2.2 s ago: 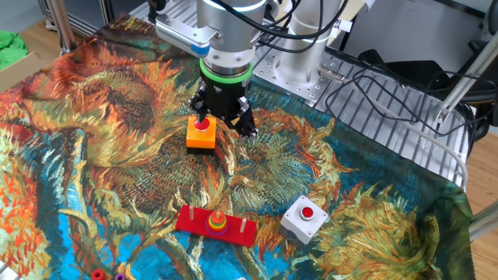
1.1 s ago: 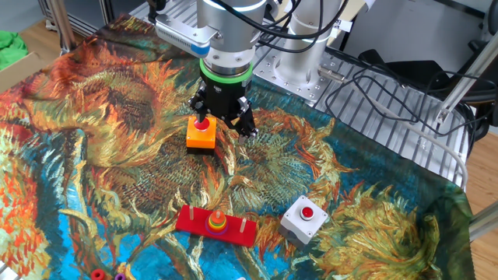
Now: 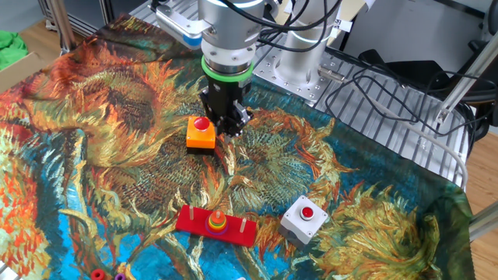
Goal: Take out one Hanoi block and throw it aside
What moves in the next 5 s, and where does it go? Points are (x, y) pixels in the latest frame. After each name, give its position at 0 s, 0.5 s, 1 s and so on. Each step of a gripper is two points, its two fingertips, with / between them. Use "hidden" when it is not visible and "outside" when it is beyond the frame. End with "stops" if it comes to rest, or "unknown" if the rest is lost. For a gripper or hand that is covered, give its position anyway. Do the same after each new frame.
gripper: (231, 141)/(218, 131) (228, 143)/(228, 143) (231, 146)/(231, 146) (232, 154)/(232, 154) (234, 165)/(234, 165) (231, 187)/(231, 187) (230, 202)/(225, 196) (225, 205)/(219, 198) stops

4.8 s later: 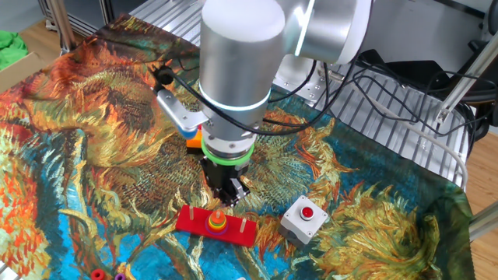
small orange Hanoi ring: (217, 218) (217, 218) (217, 218) (217, 218) (217, 218) (217, 218) (217, 218) (218, 218) (219, 218) (220, 215) (219, 207)
gripper: (225, 204)/(219, 198) (226, 211)/(216, 197) (223, 222)/(213, 208) (222, 223)/(213, 209) (222, 225)/(213, 211) (223, 228)/(211, 209) (222, 225)/(213, 211) (222, 225)/(213, 212) (221, 223)/(214, 214) (222, 219)/(216, 210) (223, 212)/(216, 203)

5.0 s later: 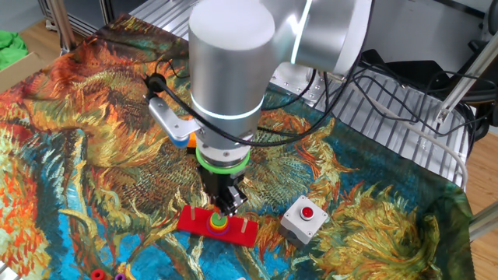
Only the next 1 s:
small orange Hanoi ring: (219, 207) (219, 195) (216, 182)
gripper: (223, 212)/(216, 203) (223, 198)/(215, 190) (222, 185)/(213, 179)

